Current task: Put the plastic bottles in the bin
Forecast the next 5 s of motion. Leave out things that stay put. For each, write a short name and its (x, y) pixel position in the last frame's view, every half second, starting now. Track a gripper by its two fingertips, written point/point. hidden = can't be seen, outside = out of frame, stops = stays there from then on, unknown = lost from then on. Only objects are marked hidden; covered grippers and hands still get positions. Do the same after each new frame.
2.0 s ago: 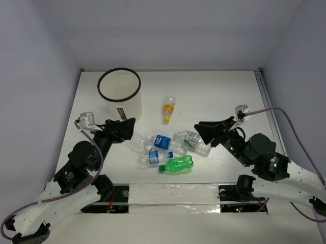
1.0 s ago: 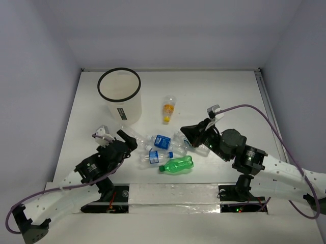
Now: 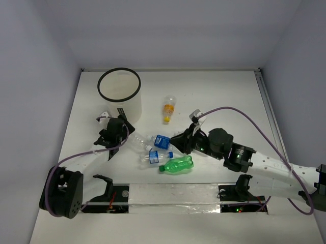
clear unlabelled bottle: (133, 137) (131, 136) (117, 116) hidden hidden hidden hidden hidden (117, 90) stops
blue-label bottle with white cap: (168, 144) (168, 144) (168, 144) (168, 145) (168, 146) (168, 146) (169, 146) (169, 141) (167, 117) (134, 73) (121, 66)
left gripper: (121, 115)/(135, 129) (114, 116)/(129, 129) (92, 103)/(110, 106) (92, 88)/(114, 89) (93, 73)/(118, 72) (96, 64)/(123, 62) (96, 66)/(126, 61) (92, 67)/(121, 60) (99, 97)/(114, 93) (99, 123)/(113, 120) (99, 127)/(113, 123)
right gripper: (170, 141)/(172, 138) (168, 143)/(171, 139) (168, 143)/(171, 139) (165, 144)/(171, 140) (163, 144)/(171, 140) (158, 144)/(169, 141) (156, 146)/(168, 144) (157, 141)/(168, 137) (158, 119)/(166, 110) (122, 70)/(136, 60) (112, 61)/(126, 56)

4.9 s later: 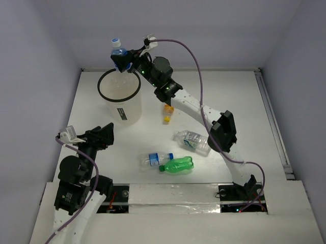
blue-label bottle with white cap: (121, 64) (121, 78) (123, 91) (123, 101) (124, 102) (123, 101) (123, 101) (124, 101) (124, 101) (124, 100) (126, 98)
small orange-label bottle: (169, 108) (169, 108) (169, 108) (169, 108) (169, 108) (169, 108) (169, 90) (124, 78) hidden hidden hidden
left gripper: (99, 127)/(113, 123) (99, 127)/(113, 123) (109, 118)/(125, 119) (126, 112)/(143, 119) (152, 92)/(171, 92) (159, 97)/(176, 100) (160, 78)/(177, 79) (112, 72)/(130, 70) (97, 68)/(119, 65) (97, 70)/(122, 67) (109, 89)/(130, 88)
right gripper: (112, 57)/(126, 53) (113, 73)/(127, 67) (130, 74)/(138, 70) (153, 75)/(156, 73) (200, 84)/(202, 81) (204, 97)/(212, 94) (200, 114)/(207, 111) (188, 127)/(197, 121) (184, 133)/(194, 129) (183, 136)/(193, 135) (183, 138)/(194, 136)

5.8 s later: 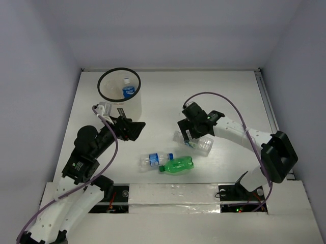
large clear bottle with pale label: (195, 142) (196, 139) (194, 119) (166, 75) (124, 58) (119, 78) (121, 82) (126, 80) stops
left gripper: (130, 119)/(145, 123) (127, 122)/(141, 127) (121, 124)/(135, 128) (107, 126)/(122, 127) (97, 128)/(111, 127) (96, 129)/(110, 127) (99, 128)/(113, 126) (103, 126)/(117, 125) (136, 127)/(146, 133) (155, 139)/(164, 148) (162, 152)/(170, 155)
right gripper: (185, 141)/(195, 137) (184, 140)/(194, 134) (182, 120)/(193, 114) (156, 73)/(171, 68) (116, 53)/(133, 47) (111, 75)/(126, 68) (115, 74)/(130, 66) (122, 61)/(138, 52) (166, 92)/(169, 90) (186, 127)/(188, 125) (192, 142)/(194, 139)

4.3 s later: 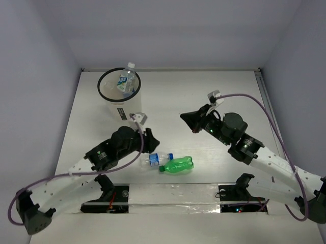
small bottle with blue cap: (155, 159) (155, 159) (155, 159) (154, 159) (150, 150) (146, 108) (117, 77) (106, 70) (109, 74) (112, 80) (113, 86)
green bottle: (177, 165) (177, 165) (177, 165) (177, 165) (177, 165) (177, 165) (177, 165) (178, 165) (177, 166) (175, 165) (169, 158)
left gripper: (149, 130)/(159, 142) (162, 149)/(170, 154) (162, 154)/(170, 158) (158, 156)/(166, 162) (152, 144)/(162, 152) (143, 97)/(155, 106) (111, 69)/(127, 76) (100, 62)/(116, 69) (102, 66)/(117, 72) (103, 71)/(119, 75) (95, 75)/(118, 72)
right gripper: (180, 116)/(183, 114) (192, 140)/(194, 138) (192, 144)/(194, 141) (191, 147)/(193, 143) (187, 151)/(191, 148) (177, 163)/(187, 164) (167, 168)/(179, 167) (171, 175)/(171, 163) (171, 176)/(169, 161) (166, 173)/(167, 158) (161, 163)/(163, 151)

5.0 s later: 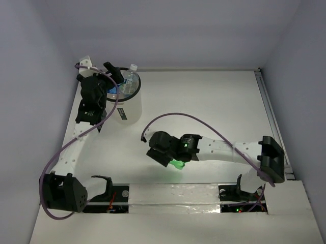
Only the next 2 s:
green bottle: (170, 158) (137, 108) (114, 72) (116, 87) (118, 94)
left gripper: (95, 75)/(118, 72) (91, 85)/(111, 80) (89, 114)/(108, 110) (84, 119)/(102, 113) (79, 117)/(97, 111)
right gripper: (161, 164)/(164, 151) (126, 108)/(140, 98) (104, 71)/(120, 65) (108, 87)/(122, 82) (108, 85)/(125, 76)

